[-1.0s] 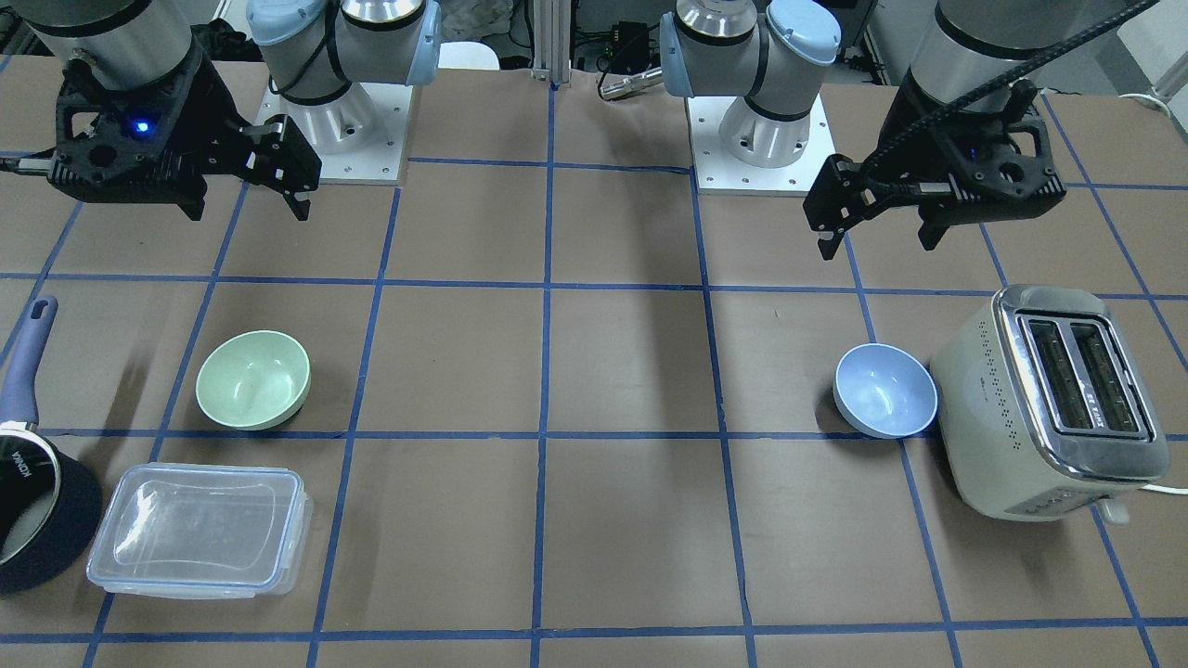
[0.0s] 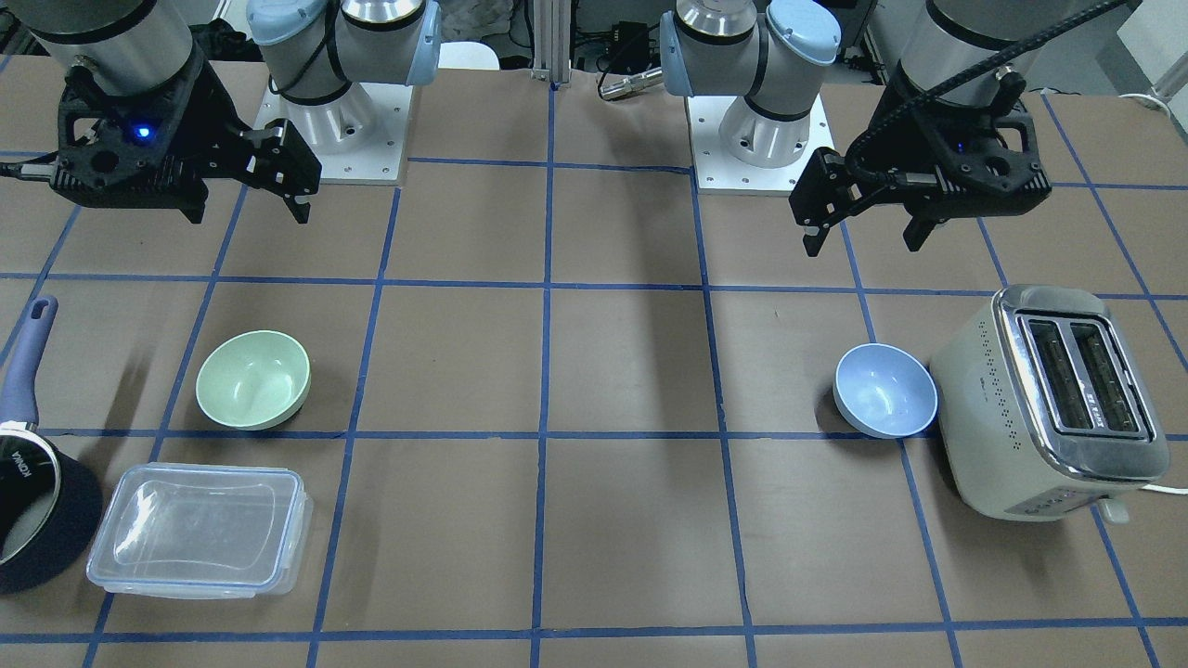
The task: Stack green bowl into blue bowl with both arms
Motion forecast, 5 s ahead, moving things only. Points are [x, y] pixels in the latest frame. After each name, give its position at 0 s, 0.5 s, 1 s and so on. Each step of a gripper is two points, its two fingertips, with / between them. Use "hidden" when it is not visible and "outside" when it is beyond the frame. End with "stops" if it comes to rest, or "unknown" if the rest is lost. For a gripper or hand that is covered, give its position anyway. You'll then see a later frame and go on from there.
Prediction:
green bowl: [252, 380] [252, 380] [252, 380] [252, 380] [252, 380] [248, 382] [241, 385] [231, 387] [217, 388] [212, 389] [265, 387]
blue bowl: [885, 392] [885, 392] [885, 392] [885, 392] [885, 392] [866, 397] [839, 405] [776, 411] [663, 414] [565, 416] [557, 420]
robot's left gripper: [904, 246]/[812, 250] [908, 234]/[818, 239] [886, 282]/[808, 288] [873, 347]/[807, 352] [868, 378]/[806, 382] [853, 390]/[822, 391] [821, 397]/[818, 397] [688, 414]/[685, 414] [554, 434]/[550, 435] [513, 417]/[510, 417] [512, 416]/[499, 417]
robot's right gripper: [304, 218]/[207, 217] [301, 221]/[206, 220] [191, 297]/[101, 292] [189, 365]/[111, 367] [228, 381]/[159, 385] [243, 386]/[194, 391] [218, 390]/[214, 390] [177, 392]/[173, 392] [159, 396]/[155, 396] [165, 395]/[161, 395] [174, 396]/[170, 397]

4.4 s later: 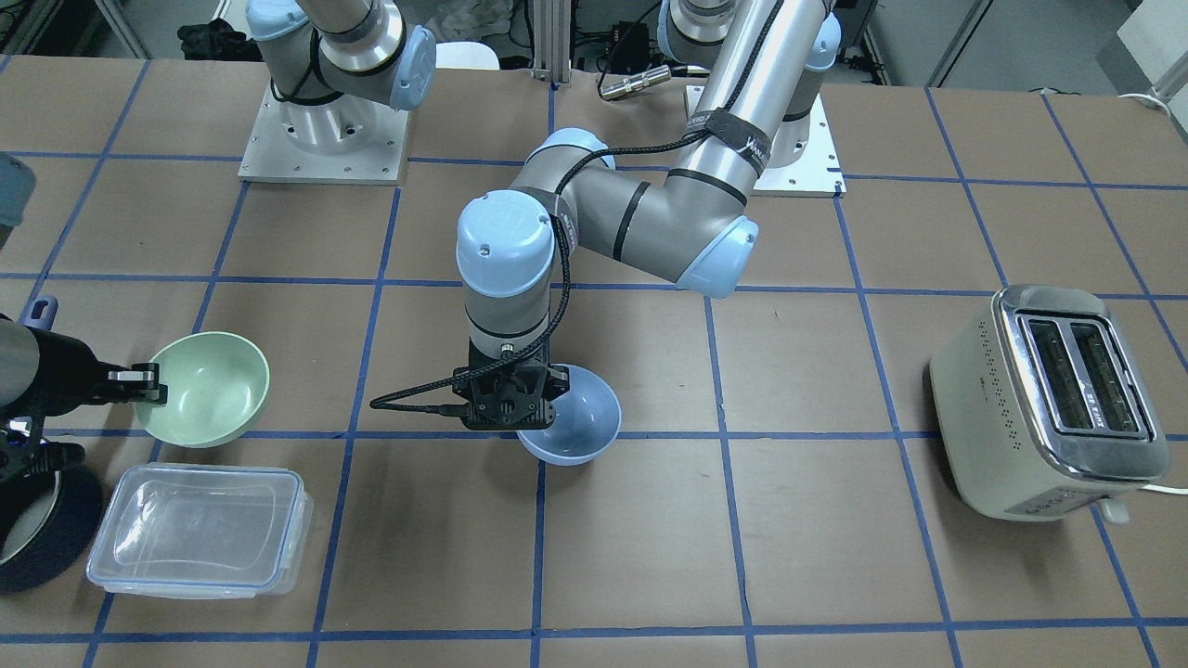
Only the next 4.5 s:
green bowl: [204, 390] [257, 388] [311, 386] [367, 386] [438, 396] [510, 407] [542, 416] stops
blue bowl: [566, 416] [558, 420] [551, 423] stops
robot's left gripper: [515, 419]/[512, 419] [508, 416]/[503, 416] [571, 421]/[510, 418] [776, 378]/[688, 370] [886, 265]/[793, 261] [886, 255]/[794, 249] [898, 259]/[804, 245] stops
robot's right gripper: [165, 395]/[161, 395] [170, 396]/[166, 396] [206, 398]/[202, 398] [333, 385]/[328, 385] [457, 392]/[453, 393] [486, 417]/[482, 417] [497, 412]/[493, 412] [512, 412]/[465, 416] [407, 369]/[325, 367] [343, 267]/[251, 260]

